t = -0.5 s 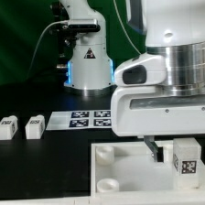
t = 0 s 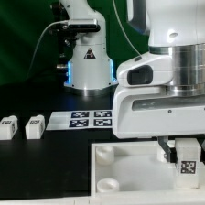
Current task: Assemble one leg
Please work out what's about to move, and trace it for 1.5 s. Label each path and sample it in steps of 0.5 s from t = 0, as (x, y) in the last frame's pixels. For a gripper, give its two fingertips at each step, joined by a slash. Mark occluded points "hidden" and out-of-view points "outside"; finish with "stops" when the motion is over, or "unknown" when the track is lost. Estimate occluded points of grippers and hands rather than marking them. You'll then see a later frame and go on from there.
white table leg with marker tags: (188, 164) (186, 163) (186, 163) (182, 163)
white square tabletop: (147, 168) (146, 167) (146, 165) (145, 163)
robot gripper: (173, 161)/(202, 160) (175, 156)/(195, 168) (182, 158)/(189, 173) (179, 159)/(184, 173)

